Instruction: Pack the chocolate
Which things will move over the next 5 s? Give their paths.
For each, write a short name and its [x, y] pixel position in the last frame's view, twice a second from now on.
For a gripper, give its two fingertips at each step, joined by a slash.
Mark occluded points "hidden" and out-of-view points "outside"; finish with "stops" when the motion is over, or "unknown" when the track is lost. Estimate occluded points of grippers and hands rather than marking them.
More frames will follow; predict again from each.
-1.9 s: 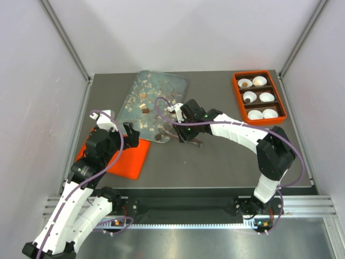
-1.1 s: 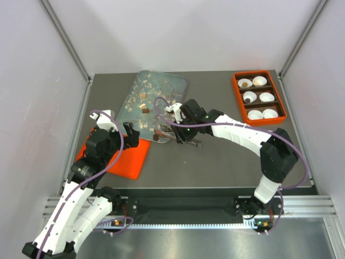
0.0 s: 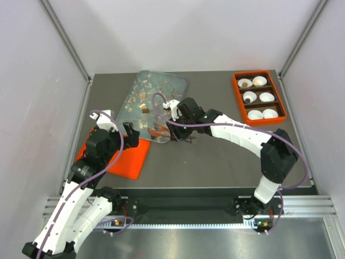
metal tongs: [172, 134] [170, 139] [169, 140] [184, 126] [233, 96] [264, 96] [268, 99] [270, 101] [265, 98] [237, 95] [183, 109]
round dark chocolate: [153, 136] [152, 135] [152, 135] [167, 118] [201, 85] hidden hidden hidden hidden hidden [270, 99]
robot's right gripper: [172, 139]/[177, 135] [169, 143]/[175, 139] [170, 145]/[173, 142] [172, 136]/[175, 134] [236, 94]/[240, 95] [268, 101]/[272, 103] [268, 102]/[272, 103] [267, 103]/[272, 104] [268, 100]/[273, 103] [225, 91]/[231, 92] [173, 113]/[178, 110]

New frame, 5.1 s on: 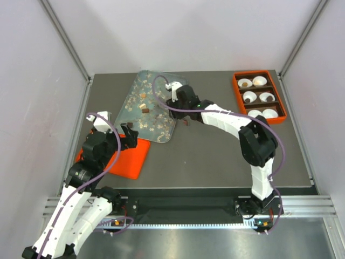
metal tongs: [175, 111] [162, 115] [162, 116] [166, 118] [184, 117] [213, 112] [255, 116] [261, 120] [259, 122] stops
rectangular brown chocolate: [146, 111] [144, 111] [145, 109] [149, 110] [169, 106] [199, 98] hidden hidden hidden hidden [254, 115]
robot's right gripper: [170, 115]/[176, 112] [162, 121]/[167, 116] [160, 123]/[165, 118] [164, 123]/[167, 120] [170, 120]/[173, 117] [209, 113]/[212, 111] [253, 119]/[258, 120] [260, 123]/[264, 124] [257, 125]/[261, 126] stops

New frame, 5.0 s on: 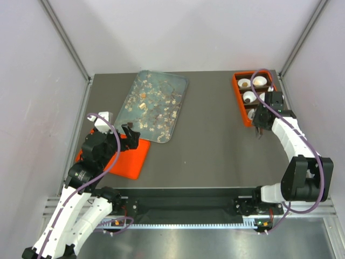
metal tongs: [258, 123] [224, 113] [187, 110] [163, 110] [159, 110] [157, 112] [163, 115] [183, 115] [226, 106] [260, 115] [270, 121]
white chocolate piece: [142, 106] [142, 106] [142, 106] [142, 106] [142, 106] [143, 106] [147, 105] [168, 100] [218, 87] [256, 95] hidden
robot's right gripper: [255, 124]/[261, 126] [222, 113]/[228, 114] [171, 114]/[177, 111] [158, 114]/[164, 110] [155, 116]/[161, 111] [154, 118]/[159, 114] [162, 123]/[166, 120] [177, 116]/[182, 114] [226, 104]/[232, 104] [261, 118]/[267, 120] [270, 124]/[276, 126]

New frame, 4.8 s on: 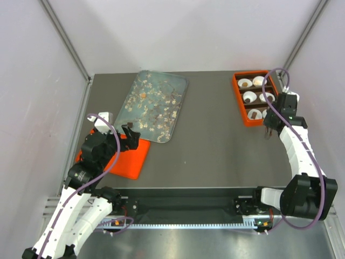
metal tongs: [269, 120] [271, 124] [271, 122] [270, 123] [271, 119] [268, 106] [235, 121] [219, 134] [218, 140] stops
robot's left gripper: [120, 134]/[139, 133] [120, 134]/[139, 133] [120, 134]/[139, 133] [120, 134]/[139, 133] [120, 134]/[139, 133] [121, 134]/[140, 133] [137, 133]/[154, 132] [137, 122]/[153, 118] [136, 122]/[153, 117] [133, 128]/[150, 123] [140, 148]/[156, 145]
robot's right gripper: [267, 122]/[273, 124] [270, 125]/[276, 127] [269, 122]/[276, 125] [268, 123]/[275, 126] [268, 122]/[275, 126] [271, 103]/[278, 107] [232, 121]/[239, 122] [214, 137]/[222, 137] [214, 142]/[223, 141] [210, 143]/[228, 140] [209, 128]/[228, 127]

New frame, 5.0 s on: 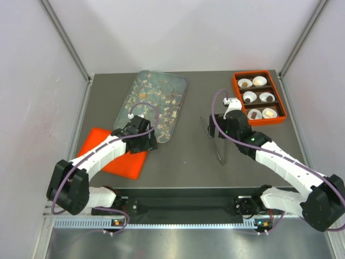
orange box lid: [114, 153] [114, 153] [116, 169] [128, 157] [140, 152] [158, 152] [168, 149] [173, 145] [175, 135] [182, 130] [189, 131]
robot's left gripper: [140, 151]/[155, 148] [143, 160]/[153, 158] [149, 162]/[149, 162] [152, 150]/[152, 150] [161, 149]/[161, 149] [170, 152]/[170, 152] [176, 149]/[176, 149] [175, 136]/[175, 136] [149, 88]/[163, 92] [146, 112]/[160, 118] [165, 123]/[169, 126]
robot's right gripper: [209, 128]/[228, 126] [210, 128]/[229, 126] [210, 129]/[228, 127] [205, 132]/[221, 128] [192, 130]/[202, 114] [190, 137]/[187, 114] [185, 145]/[177, 123] [182, 138]/[181, 136] [181, 123]/[180, 120] [193, 106]/[192, 104] [196, 105]/[195, 103]

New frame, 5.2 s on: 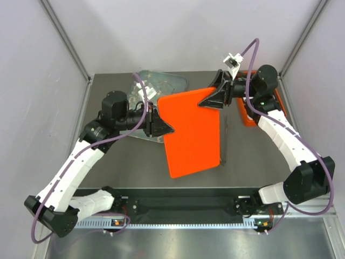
orange box lid: [191, 132] [196, 117] [200, 80] [215, 80] [219, 82] [240, 70] [254, 74] [261, 75] [262, 81] [260, 86] [260, 87]
robot's left gripper: [172, 127]/[174, 129] [180, 110]/[182, 110] [182, 78]/[183, 76] [198, 75]/[198, 73] [200, 83]/[200, 78] [184, 97]/[187, 88] [164, 107]/[175, 104] [155, 124]/[167, 124] stops
robot's right gripper: [198, 103]/[196, 98] [232, 61]/[235, 65] [244, 89]/[247, 99] [236, 99]/[237, 105] [239, 96]/[239, 98] [255, 83]/[255, 85] [267, 84]/[267, 86] [271, 86]/[271, 88] [271, 90]/[271, 92] [270, 97]/[269, 99] [270, 102]/[270, 103]

